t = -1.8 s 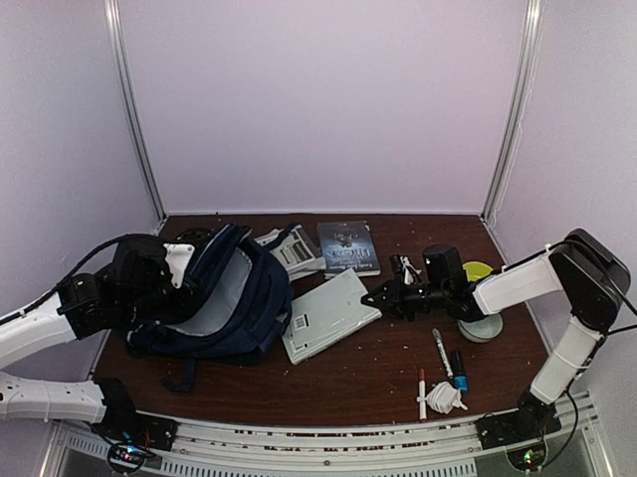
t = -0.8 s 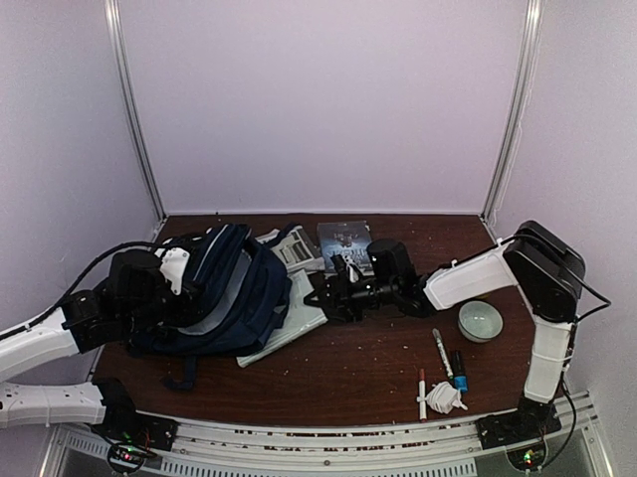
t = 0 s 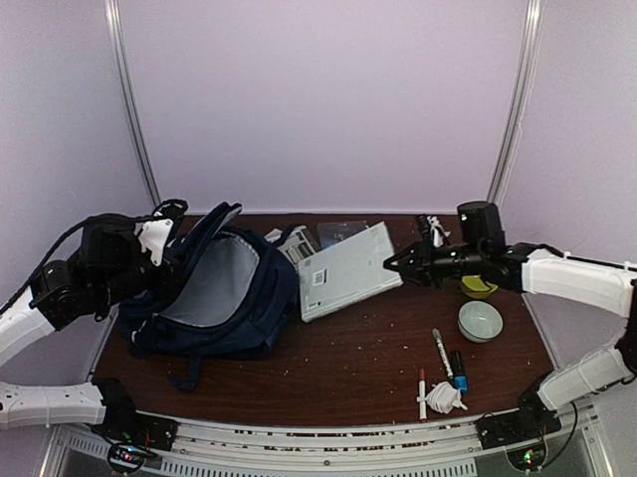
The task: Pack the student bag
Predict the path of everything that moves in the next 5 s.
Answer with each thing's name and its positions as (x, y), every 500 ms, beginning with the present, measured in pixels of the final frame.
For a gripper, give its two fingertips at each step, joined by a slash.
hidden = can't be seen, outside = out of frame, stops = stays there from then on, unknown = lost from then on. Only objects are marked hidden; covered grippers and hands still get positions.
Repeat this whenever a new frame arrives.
navy blue backpack: (209, 291) (213, 291) (221, 287) (224, 287) stops
white laptop: (348, 271) (316, 240) (232, 260) (223, 278) (217, 292) stops
grey and white printed book: (294, 252) hidden (307, 250) (310, 250) stops
white booklet: (265, 246) hidden hidden hidden (279, 245) stops
left gripper: (184, 269)/(182, 274) (193, 264)/(191, 269) (207, 254)/(205, 259) (199, 256)/(197, 261) (191, 258)/(189, 263) (188, 259)/(186, 264) (191, 260)/(189, 265) (191, 260)/(189, 265) (190, 260)/(188, 265) (186, 262)/(184, 267) (184, 263)/(182, 268)
right gripper: (383, 263)/(388, 268) (354, 239)/(359, 245) (257, 258)/(262, 264) (286, 230)/(296, 240) (326, 212)/(339, 227) (371, 235)/(376, 257) (354, 241)/(359, 264) (366, 252)/(365, 272) (366, 264)/(368, 278) (368, 263)/(374, 276) (378, 260)/(383, 273)

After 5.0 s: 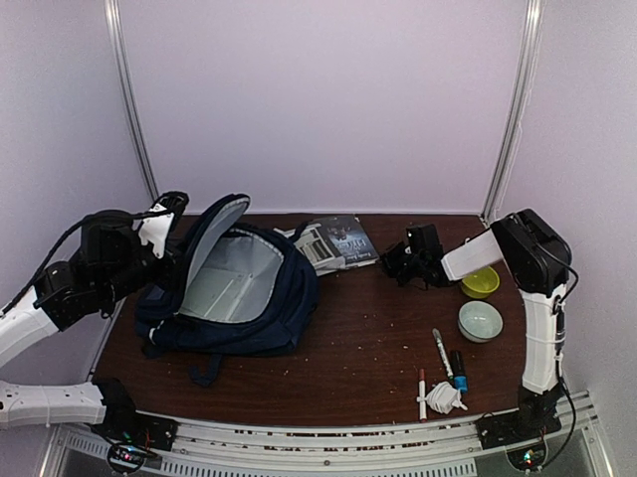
left gripper: (184, 263)/(182, 268) (193, 233)/(182, 252) (232, 205)/(209, 235) (291, 227)/(263, 251) (329, 255)/(296, 281) (344, 279)/(306, 307) (368, 283)/(336, 314) (373, 254)/(358, 279) (366, 241)/(358, 263) (353, 236)/(347, 259) (341, 243)/(333, 266)
right gripper: (379, 259)/(384, 272) (380, 237)/(381, 254) (384, 229)/(381, 249) (395, 238)/(390, 259) (409, 250)/(401, 272) (416, 265)/(408, 288) (408, 261)/(401, 283) (410, 234)/(401, 255) (396, 218)/(388, 237) (377, 211)/(372, 229) (368, 232)/(376, 242)

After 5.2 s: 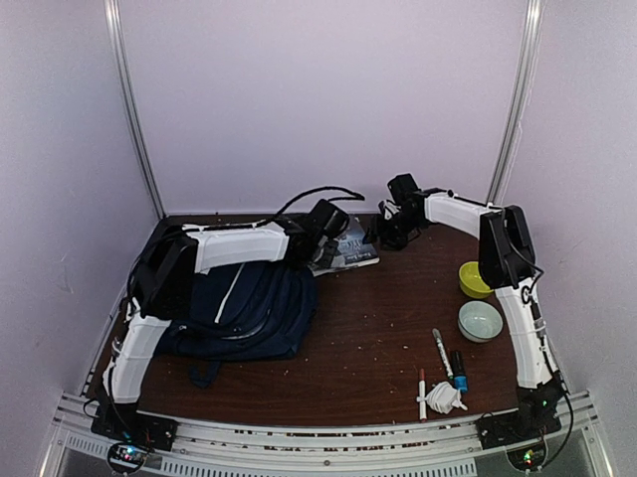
navy blue backpack: (227, 295) (227, 295) (211, 293) (203, 291) (203, 291) (202, 295) (199, 303) stops
blue Wuthering Heights book: (344, 242) (344, 242) (344, 242) (344, 243) (344, 243) (350, 261) (360, 285) (361, 287) (360, 287) (367, 274) (367, 269)
grey and white printed book: (314, 250) (312, 248) (295, 238) (281, 238) (281, 238) (280, 240) (280, 243) stops
left gripper: (336, 245)/(327, 268) (371, 269)/(360, 291) (331, 261)/(324, 283) (325, 245)/(323, 267) (325, 244)/(324, 264) (327, 265)/(329, 282) (339, 280)/(333, 293) (349, 260)/(333, 271) (343, 254)/(336, 272) (337, 257)/(331, 275) (336, 238)/(328, 247)
right gripper: (364, 241)/(378, 247) (364, 241)/(378, 248) (362, 241)/(378, 251) (358, 243)/(374, 255) (359, 250)/(373, 260) (370, 275)/(381, 283) (393, 297)/(398, 310) (402, 292)/(400, 313) (389, 295)/(388, 317) (403, 260)/(401, 281) (407, 248)/(403, 267)

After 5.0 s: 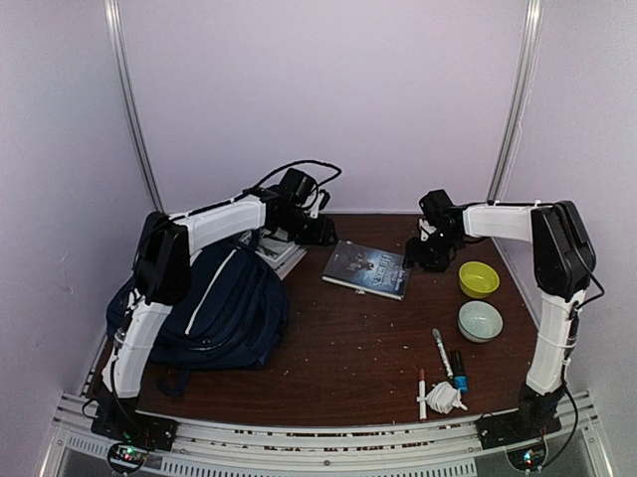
blue Wuthering Heights book: (367, 269) (369, 269) (374, 291) (383, 314) (391, 326) (391, 326) (385, 324) (376, 316) (377, 304) (384, 294) (400, 280)
left gripper: (336, 236)/(327, 244) (341, 264)/(338, 278) (344, 290)/(339, 300) (350, 311)/(344, 321) (355, 321)/(348, 331) (355, 323)/(348, 333) (350, 319)/(342, 329) (342, 309)/(332, 322) (345, 305)/(333, 316) (344, 300)/(327, 307) (271, 274)/(254, 297)
right gripper: (407, 247)/(403, 266) (392, 274)/(406, 284) (400, 293)/(415, 303) (409, 324)/(424, 333) (417, 342)/(432, 351) (419, 338)/(433, 347) (409, 330)/(425, 341) (402, 316)/(416, 327) (400, 300)/(411, 308) (404, 291)/(413, 298) (417, 278)/(424, 284)

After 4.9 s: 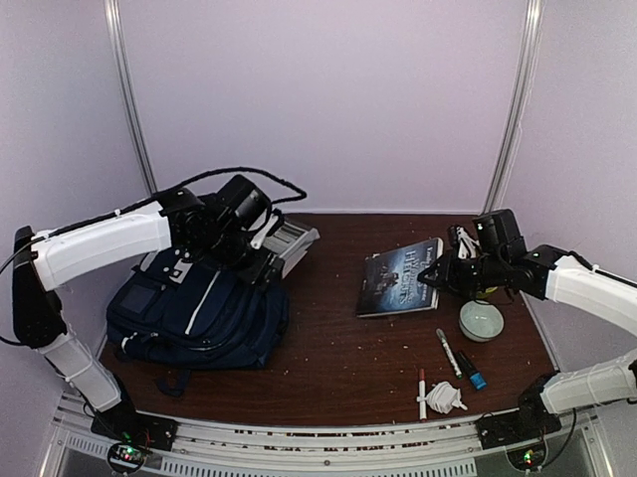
navy blue backpack: (198, 306) (196, 309) (196, 309) (196, 309) (196, 303) (220, 305) (230, 302) (232, 300) (236, 300) stops
white laptop: hidden hidden hidden hidden (189, 315) (213, 313) (223, 309) (225, 308) (228, 310) hidden hidden
blue Wuthering Heights book: (400, 279) (400, 282) (403, 277) (403, 275) (396, 268) (325, 252) (286, 252) (248, 269) (217, 290) (226, 306) (230, 309)
grey and white printed book: (280, 245) (280, 245) (280, 245) (280, 245) (280, 245) hidden hidden hidden (324, 245) stops
left gripper: (282, 265)/(264, 289) (245, 295)/(230, 317) (235, 292)/(218, 317) (238, 309)/(219, 330) (211, 290)/(202, 299) (203, 268)/(197, 273) (207, 258)/(201, 263) (212, 256)/(206, 261) (215, 255)/(209, 260) (212, 257)/(206, 262) (220, 263)/(214, 268)
right gripper: (417, 277)/(424, 283) (418, 280)/(424, 286) (421, 275)/(427, 281) (422, 273)/(428, 279) (419, 266)/(425, 272) (358, 250)/(364, 255) (321, 249)/(327, 254) (276, 265)/(282, 271) (254, 267)/(260, 281) (308, 230)/(313, 269) (294, 283)/(305, 310)

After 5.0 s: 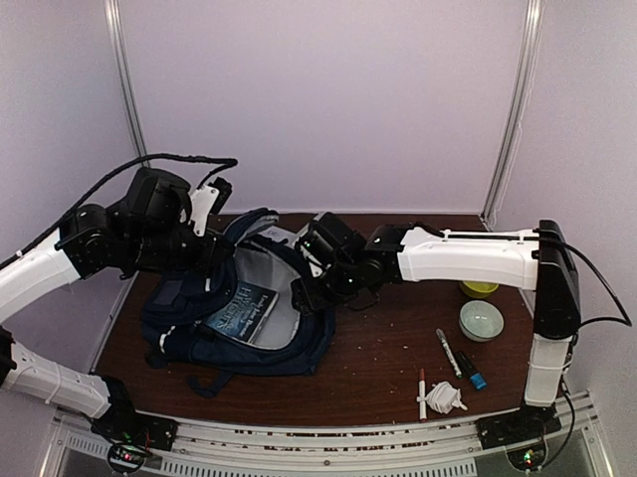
navy blue backpack: (238, 304) (262, 315) (262, 314) (261, 314) (264, 310) (279, 307) (296, 305) stops
grey and white printed book: (326, 245) (338, 249) (342, 250) (343, 250) (345, 247) (347, 241) (348, 236) stops
left gripper: (221, 263)/(215, 268) (301, 263)/(276, 283) (218, 254)/(211, 278) (204, 288)/(197, 305) (213, 307)/(203, 323) (223, 315)/(216, 330) (233, 323)/(228, 335) (229, 324)/(225, 331) stops
right gripper: (293, 287)/(304, 314) (374, 239)/(375, 265) (377, 256)/(370, 281) (358, 302)/(352, 328) (359, 302)/(354, 326) (380, 268)/(377, 291) (397, 241)/(396, 262) (326, 317)/(345, 346) (289, 355)/(312, 383) (282, 352)/(304, 376) (282, 354)/(304, 378)

